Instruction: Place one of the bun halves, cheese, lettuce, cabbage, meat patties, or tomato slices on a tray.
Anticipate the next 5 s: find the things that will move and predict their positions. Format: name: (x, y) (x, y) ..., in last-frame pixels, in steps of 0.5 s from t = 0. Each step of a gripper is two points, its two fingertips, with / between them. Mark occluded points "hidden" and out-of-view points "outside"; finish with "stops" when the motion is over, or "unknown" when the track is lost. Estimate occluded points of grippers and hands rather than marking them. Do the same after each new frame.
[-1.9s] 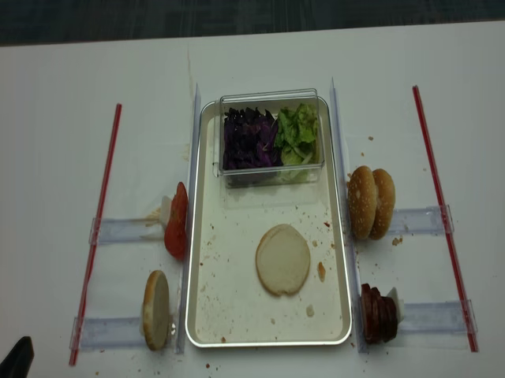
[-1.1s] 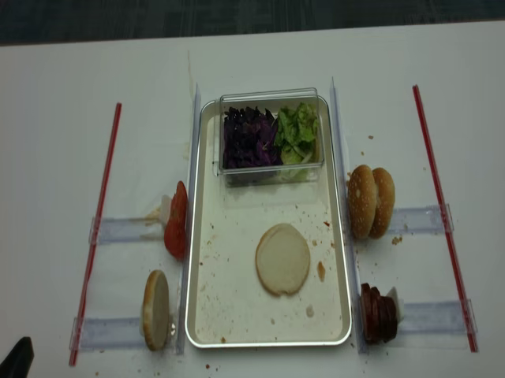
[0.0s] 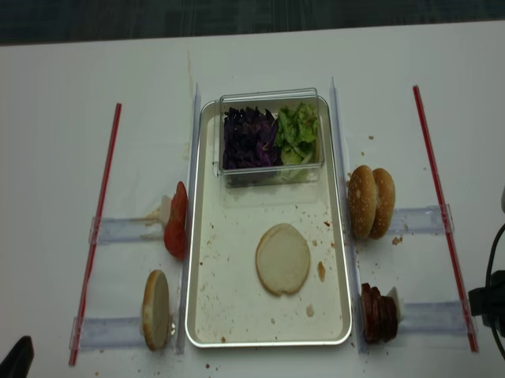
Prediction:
green lettuce leaf: (300, 126) (300, 126) (300, 126) (300, 126) (300, 126) (300, 128) (297, 135) (295, 102) (302, 100) (320, 138) (322, 168)
right gripper: (499, 335)/(503, 334) (465, 222)/(495, 217) (403, 189)/(431, 181) (341, 157)/(368, 145) (295, 132)/(320, 118) (291, 141)/(315, 127) (294, 146)/(302, 142) (297, 114)/(304, 110) (307, 110)/(313, 106) (325, 144)/(331, 140) (327, 173)/(333, 169)

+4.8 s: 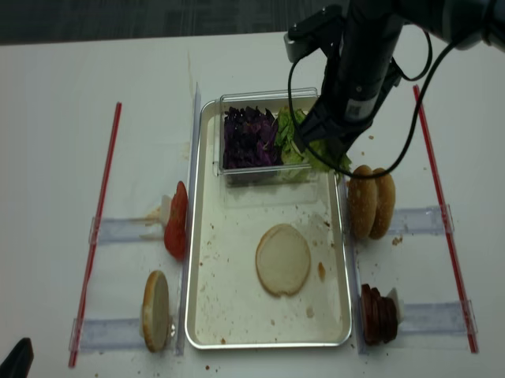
green lettuce leaf: (328, 154) (314, 189) (299, 224) (285, 258) (280, 273) stops
right gripper: (333, 160)/(339, 156) (317, 193)/(323, 189) (301, 226)/(307, 222) (285, 259)/(291, 255) (278, 264)/(300, 247) (271, 269)/(308, 235) (287, 235)/(327, 200) (362, 186)/(406, 164) (436, 137)/(486, 129) (462, 198)/(499, 191) (482, 262)/(503, 257)

